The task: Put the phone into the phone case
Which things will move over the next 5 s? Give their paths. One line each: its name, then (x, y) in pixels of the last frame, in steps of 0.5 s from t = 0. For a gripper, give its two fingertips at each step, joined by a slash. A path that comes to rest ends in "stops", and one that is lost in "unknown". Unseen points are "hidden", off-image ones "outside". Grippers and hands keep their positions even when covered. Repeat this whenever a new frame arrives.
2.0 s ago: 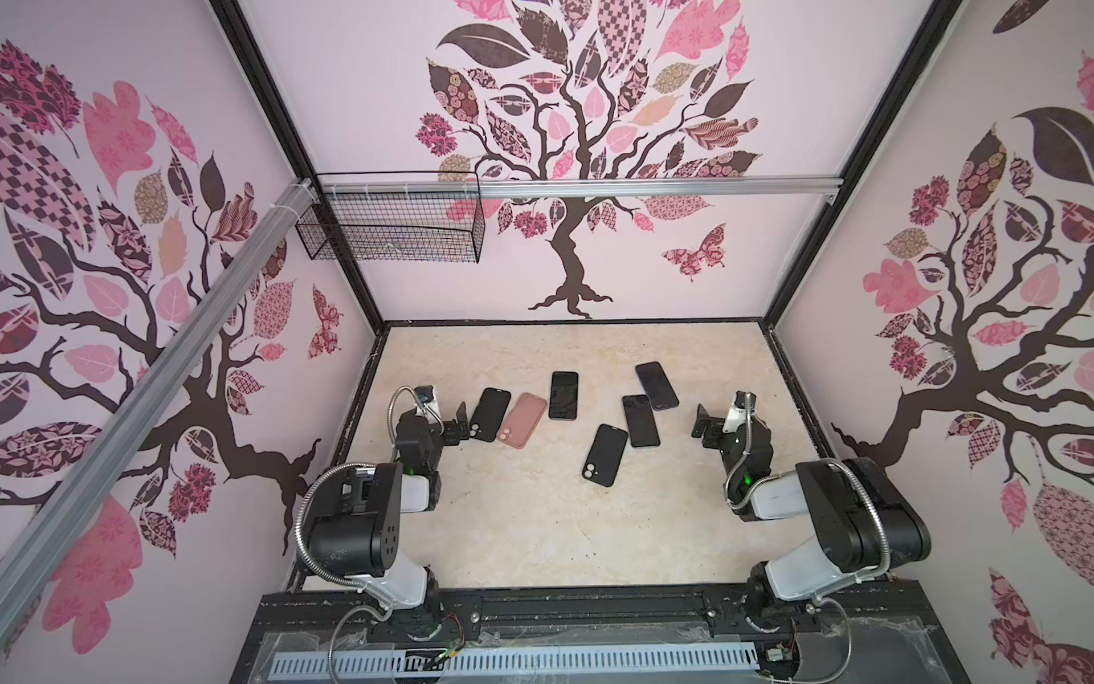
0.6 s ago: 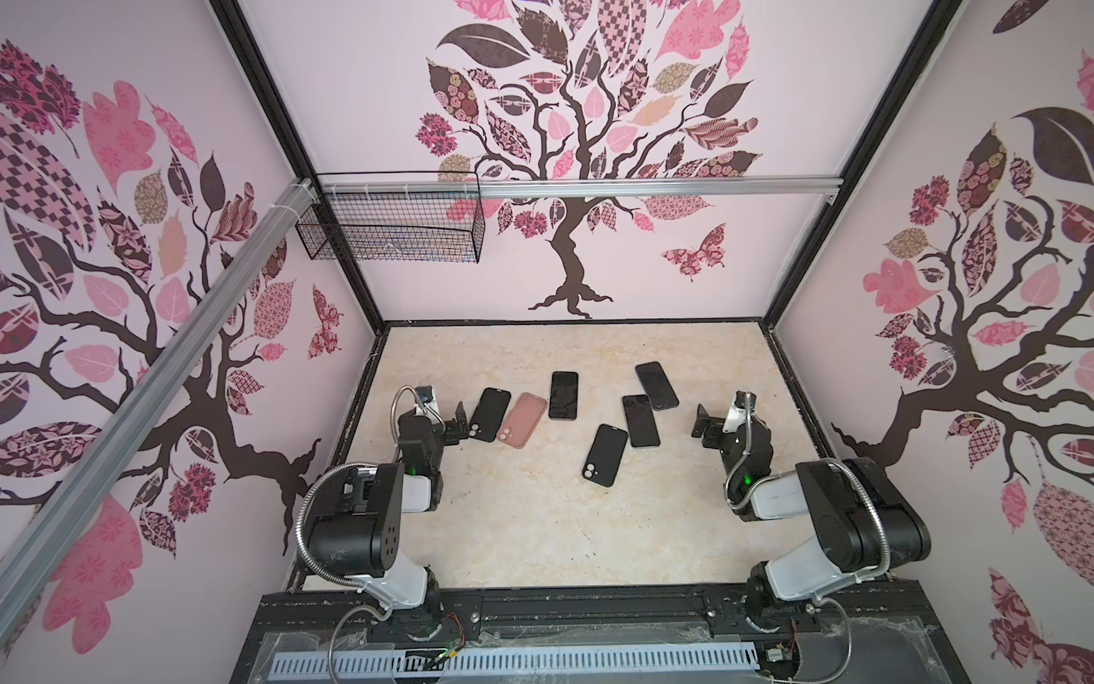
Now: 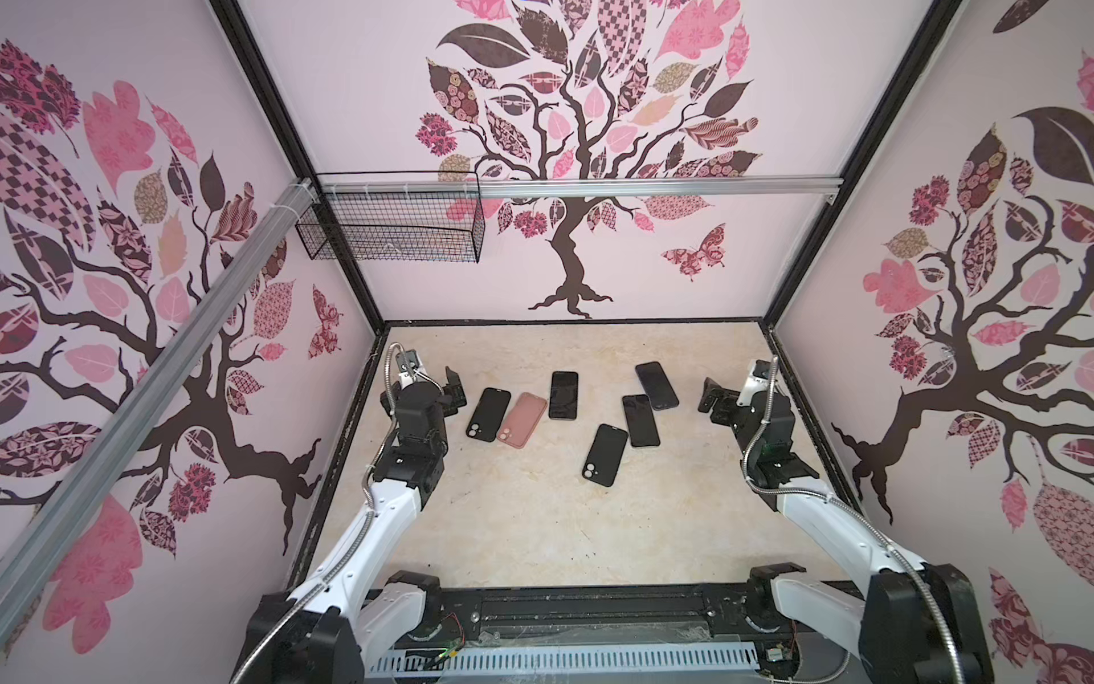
black phone case: (605, 455) (605, 455) (605, 455) (605, 455) (605, 456) (606, 460) (607, 470) (607, 486) (599, 503) stops
left gripper: (391, 369)/(448, 366) (496, 412)/(506, 438) (547, 434)/(552, 465) (577, 443)/(575, 475) (593, 453)/(587, 482) (596, 462)/(589, 483) (590, 473)/(583, 490) (577, 482)/(573, 499) (566, 491)/(566, 507) (567, 494)/(567, 510) (573, 487)/(570, 505)
right gripper: (699, 409)/(708, 378) (675, 419)/(680, 392) (674, 432)/(675, 406) (675, 443)/(674, 416) (678, 449)/(675, 424) (679, 452)/(675, 426) (679, 453)/(675, 427) (677, 456)/(671, 433) (675, 461)/(668, 440) stops

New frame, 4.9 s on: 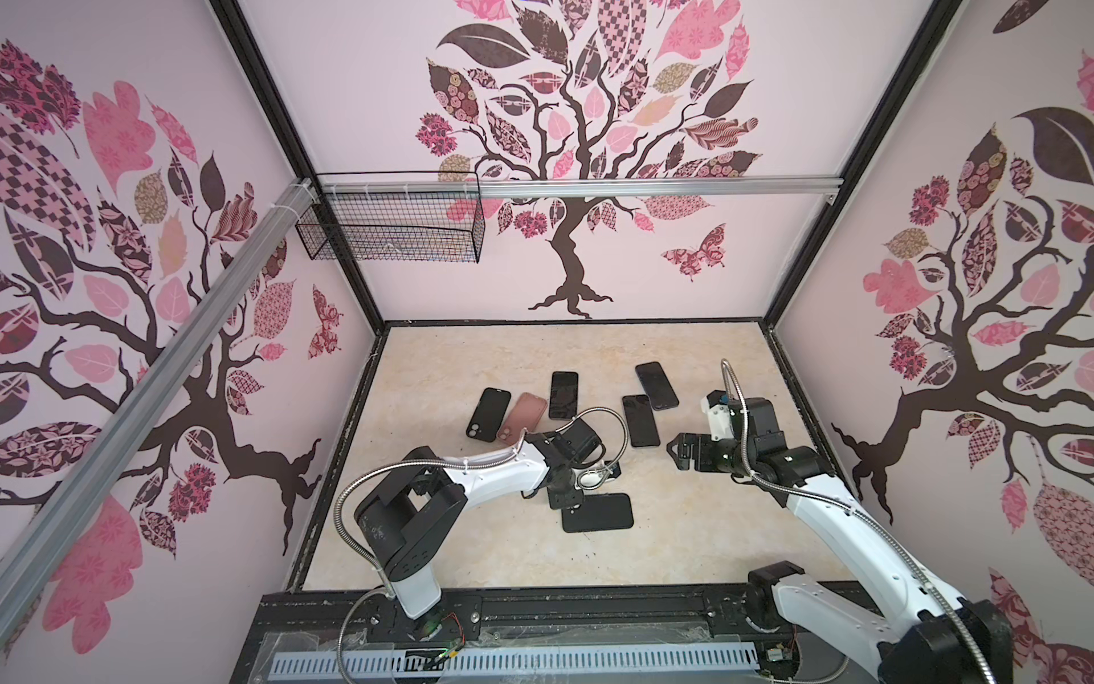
left gripper: (569, 491)/(569, 508) (586, 470)/(571, 494) (532, 445)/(527, 479) (507, 458)/(507, 494) (505, 463)/(505, 500) (502, 463)/(502, 501) (501, 463)/(501, 501) (497, 462)/(497, 500) (496, 463)/(496, 500) (510, 467)/(506, 503) (537, 473)/(527, 503)
right gripper: (675, 465)/(668, 445) (673, 463)/(667, 443) (667, 453)/(663, 429) (650, 455)/(644, 431) (641, 456)/(636, 430) (631, 450)/(627, 425) (624, 445)/(622, 421) (626, 441)/(643, 430) stops

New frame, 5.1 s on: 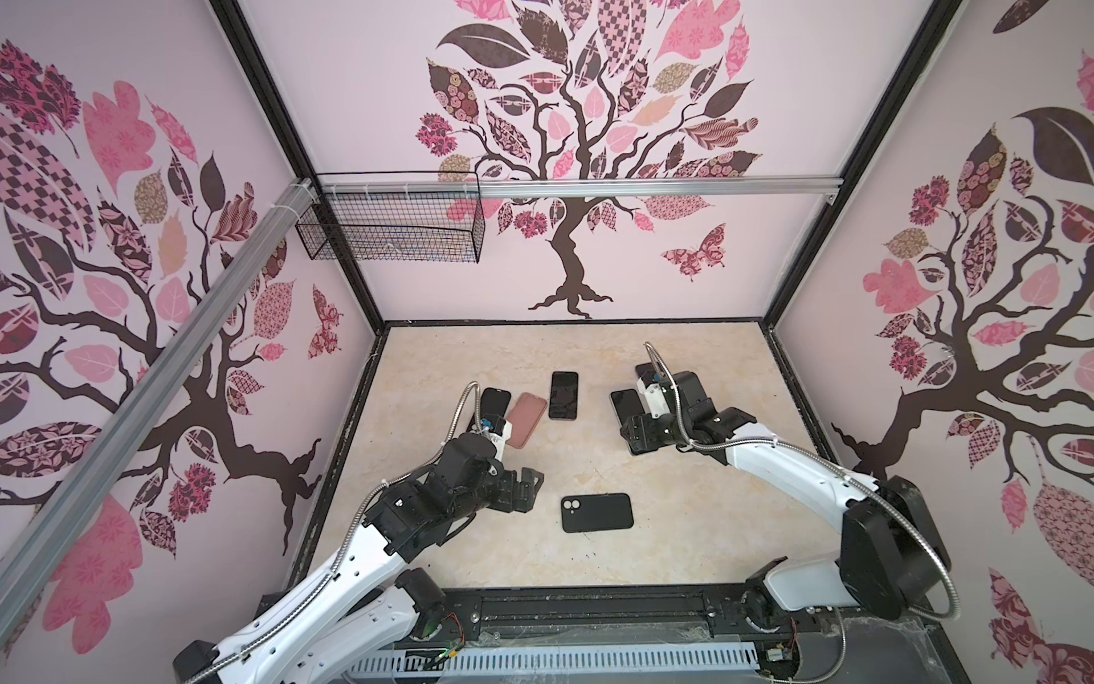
black smartphone: (634, 421) (615, 434) (602, 457) (595, 455) (590, 461) (589, 463) (580, 457) (561, 446) (565, 441) (570, 434) (571, 433)
left gripper: (542, 474)/(532, 503) (574, 472)/(557, 492) (573, 446)/(568, 453) (576, 445)/(573, 451) (572, 449)/(571, 454) (570, 450)/(568, 456) (562, 444)/(560, 450) (544, 436)/(543, 443) (541, 435)/(541, 440) (546, 429)/(546, 434) (547, 427)/(547, 433)
right gripper: (626, 441)/(650, 434) (609, 458)/(634, 446) (597, 482)/(622, 469) (588, 482)/(615, 467) (585, 488)/(612, 473) (586, 490)/(613, 482) (593, 483)/(617, 502) (600, 465)/(608, 477) (598, 465)/(604, 473) (597, 455)/(600, 459) (597, 446)/(601, 449)

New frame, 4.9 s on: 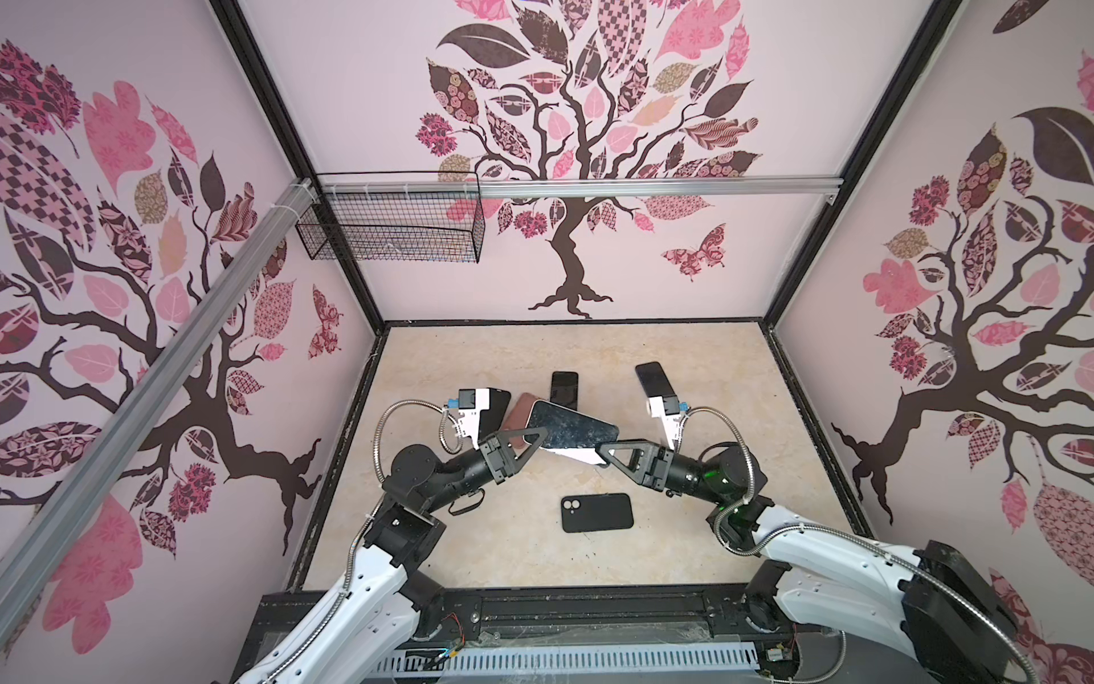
black smartphone: (571, 433) (572, 433) (583, 430) (608, 438) (622, 467) (618, 486) (610, 493) (603, 500) (599, 505) stops
left gripper: (547, 427)/(547, 433) (547, 427)/(547, 433) (546, 433)/(547, 440) (544, 453)/(543, 465) (547, 482)/(543, 493) (552, 495)/(549, 504) (557, 498)/(554, 506) (562, 501)/(560, 509) (565, 504)/(563, 511) stops
right gripper: (597, 446)/(600, 450) (600, 444)/(604, 447) (611, 441)/(614, 444) (631, 447)/(635, 452) (634, 469)/(636, 477) (629, 483)/(631, 492) (628, 488)/(631, 496) (628, 492)/(631, 501) stops

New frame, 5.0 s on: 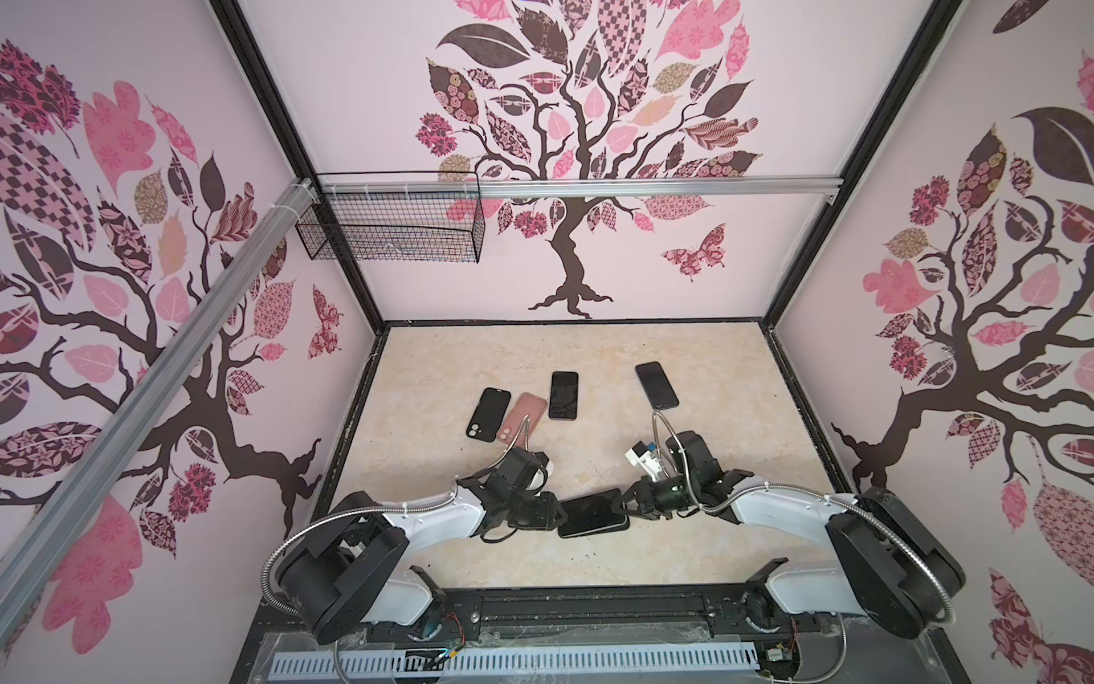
right gripper: (622, 496)/(626, 504) (624, 497)/(627, 506) (630, 500)/(634, 510) (636, 505)/(640, 511) (635, 515)/(639, 520) (632, 516)/(636, 521) stops

